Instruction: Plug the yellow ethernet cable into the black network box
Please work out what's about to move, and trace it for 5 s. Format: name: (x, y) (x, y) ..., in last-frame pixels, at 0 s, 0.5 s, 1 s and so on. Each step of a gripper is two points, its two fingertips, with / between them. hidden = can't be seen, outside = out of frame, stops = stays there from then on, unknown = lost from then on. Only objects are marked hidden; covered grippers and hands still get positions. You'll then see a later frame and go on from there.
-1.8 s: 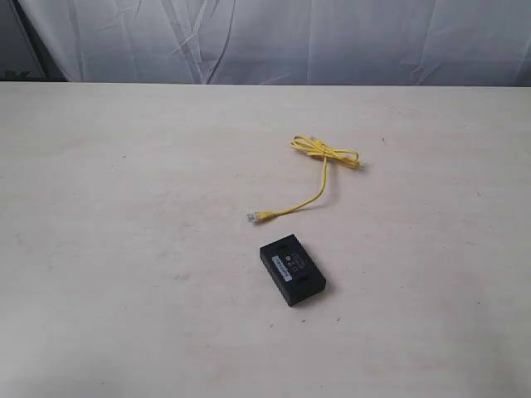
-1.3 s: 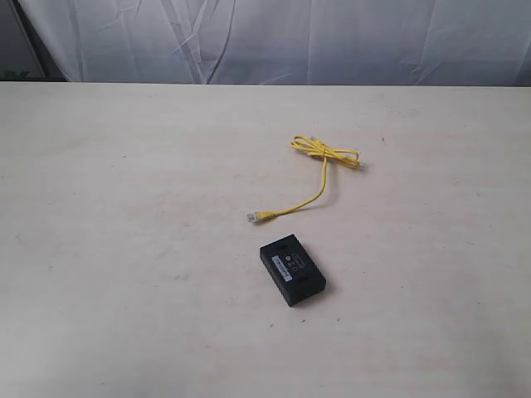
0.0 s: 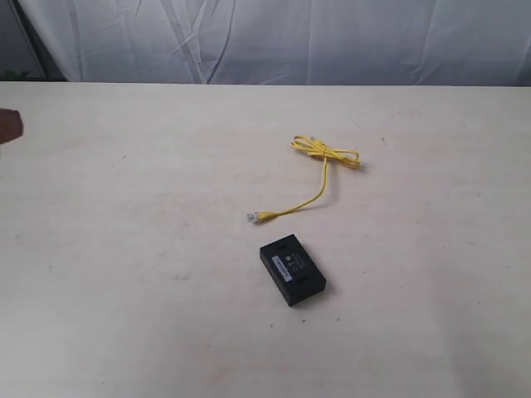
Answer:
black network box: (293, 270) (293, 270) (293, 270) (293, 270) (292, 271) (263, 271) (237, 270) (217, 269) (217, 269) (215, 261) (214, 255)
robot's left gripper: (18, 123)/(19, 123) (150, 179)/(150, 179) (279, 200)/(279, 200) (340, 252)/(341, 252) (329, 265)/(329, 265) (305, 271)/(305, 271) (265, 269)/(266, 269) (253, 243)/(253, 244) (262, 304)/(262, 304) (227, 311)/(227, 311) (203, 287)/(203, 288)
robot's right gripper: outside outside (522, 179)/(522, 179) (502, 191)/(502, 191) (500, 190)/(500, 190) (500, 189)/(500, 189) stops

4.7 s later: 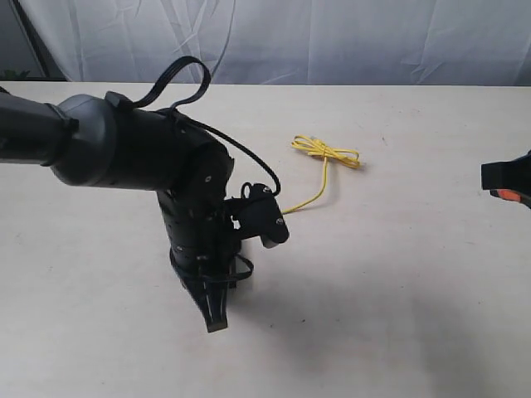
yellow ethernet cable: (317, 171) (317, 171) (317, 171) (317, 171) (317, 171) (317, 171) (317, 171) (317, 171) (318, 174) (335, 176) (372, 200)
robot's left gripper: (213, 295)/(213, 295) (192, 283)/(192, 283) (138, 236)/(138, 237) (154, 228)/(154, 228) (167, 209)/(168, 209) (169, 204)/(170, 204) (176, 228)/(176, 228) (177, 227)/(177, 227) (177, 227)/(178, 227) (180, 226)/(180, 226) (183, 231)/(184, 231)
robot's right gripper: (498, 186)/(498, 186) (490, 182)/(490, 182) (407, 105)/(407, 105) (324, 133)/(324, 133) (288, 177)/(288, 177) (277, 217)/(276, 193) (261, 220)/(256, 195) (263, 227)/(259, 203) (264, 231)/(261, 216) (277, 214)/(277, 206) (303, 220)/(304, 212)

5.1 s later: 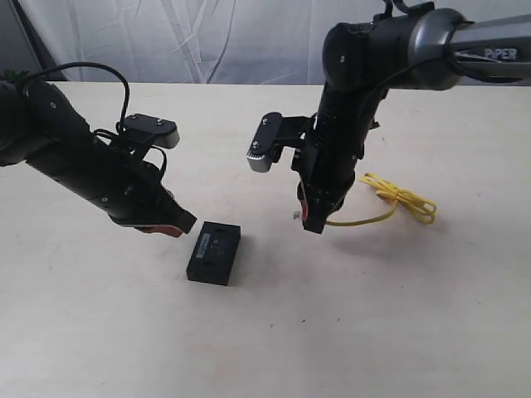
yellow ethernet cable: (381, 206) (392, 236) (397, 253) (396, 255) (395, 255) (394, 255) (394, 255) (394, 255) (394, 255) (392, 252) (384, 245)
robot's left gripper: (184, 232)/(184, 232) (178, 254)/(179, 254) (179, 248)/(179, 249) stops
robot's right gripper: (310, 229)/(312, 221) (321, 270)/(324, 261) (297, 268)/(301, 259) (297, 278)/(301, 269) (290, 288)/(306, 255) (309, 285)/(325, 248) (306, 288)/(320, 250) (306, 291)/(319, 254) (304, 294)/(316, 258) (307, 278)/(310, 271) (290, 248)/(292, 241)

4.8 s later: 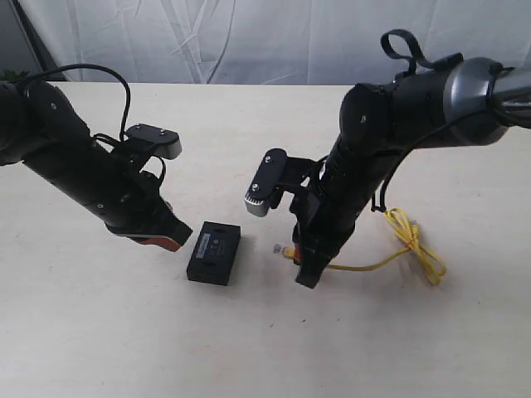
black network box: (214, 253) (214, 253) (215, 254) (216, 254) (214, 254) (212, 253) (209, 253) (208, 252) (210, 248) (211, 245) (211, 242)
yellow ethernet cable: (388, 250) (377, 239) (365, 245) (357, 252) (354, 254) (351, 253) (348, 252) (346, 252) (346, 249) (346, 247) (345, 245)
robot's left gripper: (181, 247)/(181, 247) (190, 246)/(190, 246) (206, 237)/(206, 237) (204, 241)/(204, 241) (196, 242)/(196, 242) (182, 248)/(182, 249) (200, 250)/(200, 250) (200, 249)/(200, 249) stops
robot's right gripper: (301, 267)/(303, 260) (289, 253)/(291, 246) (275, 271)/(278, 264) (262, 275)/(266, 268) (257, 273)/(262, 267) (258, 276)/(261, 269) (252, 273)/(254, 266) (247, 279)/(251, 272) (246, 274)/(250, 267) (248, 268)/(252, 262) (245, 260)/(248, 253)

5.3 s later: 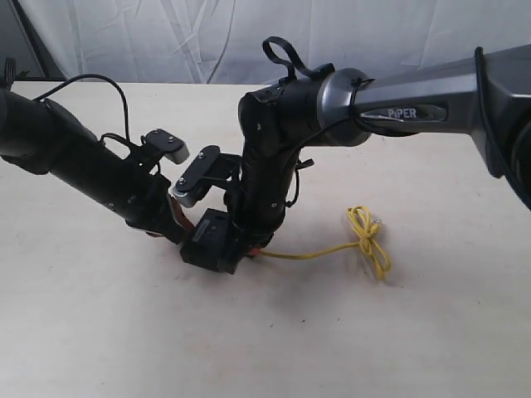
black network box: (210, 240) (210, 240) (217, 235) (223, 236) stops
yellow ethernet cable: (344, 245) (344, 245) (349, 235) stops
robot's left gripper: (200, 242)/(200, 242) (199, 240)/(199, 240) (201, 243)/(201, 243) (203, 243)/(203, 243) (150, 187)/(150, 187) (91, 175)/(92, 175) (39, 148)/(39, 148) outside outside outside outside
robot's right gripper: (242, 255)/(245, 248) (241, 257)/(244, 251) (252, 247)/(255, 241) (255, 255)/(266, 219) (316, 195)/(316, 195) (401, 162)/(401, 162) (513, 158)/(514, 158) outside outside outside outside

